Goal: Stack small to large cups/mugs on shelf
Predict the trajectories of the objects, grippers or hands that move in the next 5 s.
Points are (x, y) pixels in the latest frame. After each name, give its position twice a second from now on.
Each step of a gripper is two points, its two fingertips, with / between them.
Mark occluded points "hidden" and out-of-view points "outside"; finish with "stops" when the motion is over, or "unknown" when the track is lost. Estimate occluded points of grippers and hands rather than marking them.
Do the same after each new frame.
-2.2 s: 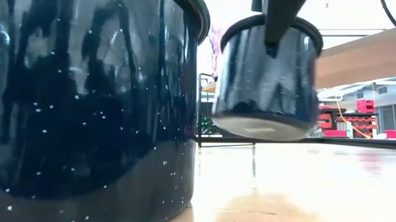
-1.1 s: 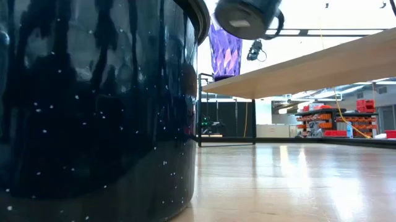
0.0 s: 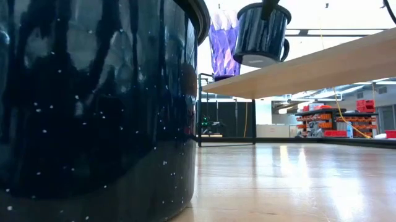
dark blue speckled enamel mug: (262, 35) (265, 41) (267, 46) (268, 47) (268, 47) (273, 43) (281, 37) (290, 35) (302, 33) (317, 29) (332, 26)
left gripper: (265, 18)/(263, 17) (267, 24)/(265, 23) (269, 31)/(267, 30) (269, 34)/(267, 32) (269, 34)/(267, 33) (277, 29)/(276, 28) (284, 24)/(283, 23) (292, 18)/(292, 17) (303, 15)/(302, 14) (315, 16)/(315, 15) (328, 17)/(327, 16)

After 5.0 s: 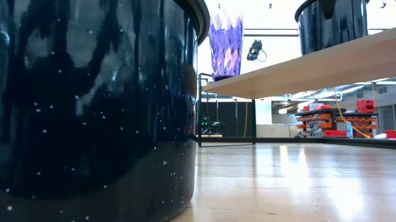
left gripper: (328, 17)/(327, 16) (323, 11)/(329, 13) (319, 6)/(331, 10) outside outside outside outside outside outside outside outside
right gripper: outside outside outside outside outside outside outside outside outside (376, 2)/(372, 2) (375, 23)/(371, 23)

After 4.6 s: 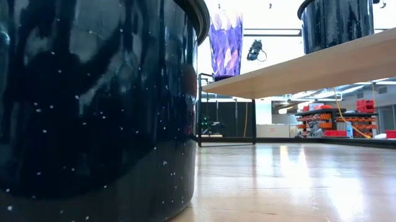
right gripper: (376, 2)/(372, 2) (374, 28)/(371, 28) (374, 28)/(370, 28) (377, 28)/(372, 28) (382, 28)/(378, 28) (383, 25)/(382, 25) (376, 15)/(379, 16) (370, 10)/(372, 12) (370, 8)/(373, 10) (372, 4)/(374, 6) outside

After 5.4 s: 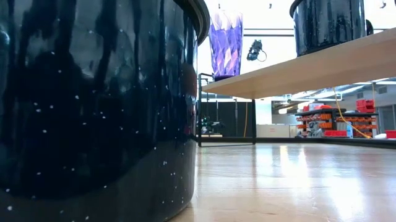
dark blue speckled enamel mug: (330, 24) (330, 24) (330, 24) (331, 24) (332, 25) (336, 26) (348, 25) (363, 27) (368, 28) stops
left gripper: outside outside outside (266, 6)/(263, 6) (292, 9)/(288, 9) (293, 11)/(290, 10) (307, 15)/(304, 14) (311, 11)/(308, 10) outside outside outside

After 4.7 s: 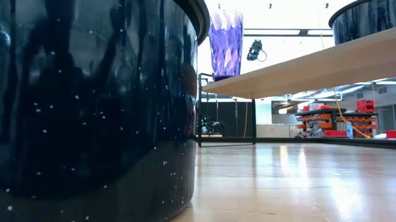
dark blue speckled enamel mug: (368, 28) (368, 28) (368, 28) (368, 28) (368, 28) (368, 28) (367, 29) (361, 32) (355, 35) (351, 37) (351, 37)

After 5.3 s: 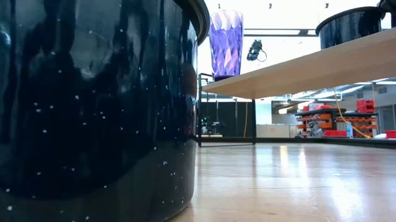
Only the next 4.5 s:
dark blue speckled enamel mug: (351, 37) (348, 38) (346, 39) (341, 41) (335, 43) (329, 45) stops
dark blue speckled enamel mug: (94, 107) (94, 107) (94, 107) (94, 107) (94, 107) (94, 107) (94, 107) (94, 107) (94, 107) (150, 105)

